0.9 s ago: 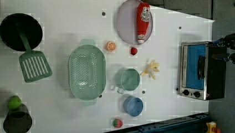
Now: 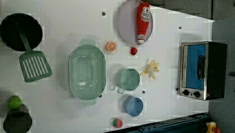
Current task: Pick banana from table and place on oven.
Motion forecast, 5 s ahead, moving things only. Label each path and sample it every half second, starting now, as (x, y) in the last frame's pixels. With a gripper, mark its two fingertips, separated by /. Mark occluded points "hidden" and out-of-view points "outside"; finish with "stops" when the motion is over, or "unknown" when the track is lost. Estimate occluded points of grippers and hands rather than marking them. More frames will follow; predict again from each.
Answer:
peeled toy banana: (151, 70) (151, 70) (151, 70) (151, 71) (157, 70) (168, 69) (186, 67) (221, 72) (233, 73) (230, 76) (222, 72)
black robot gripper: outside outside (158, 66)/(166, 78) (149, 68)/(157, 77) (150, 68)/(157, 76) (162, 67)/(169, 74) (177, 65)/(184, 73) outside outside (225, 74)/(231, 82) (222, 69)/(229, 79)

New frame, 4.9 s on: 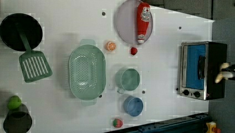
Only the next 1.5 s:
peeled toy banana: (224, 73) (218, 70) stops
black robot gripper: (221, 70)/(228, 79) (225, 67)/(234, 81) (219, 63)/(227, 78) (213, 59)/(221, 75)

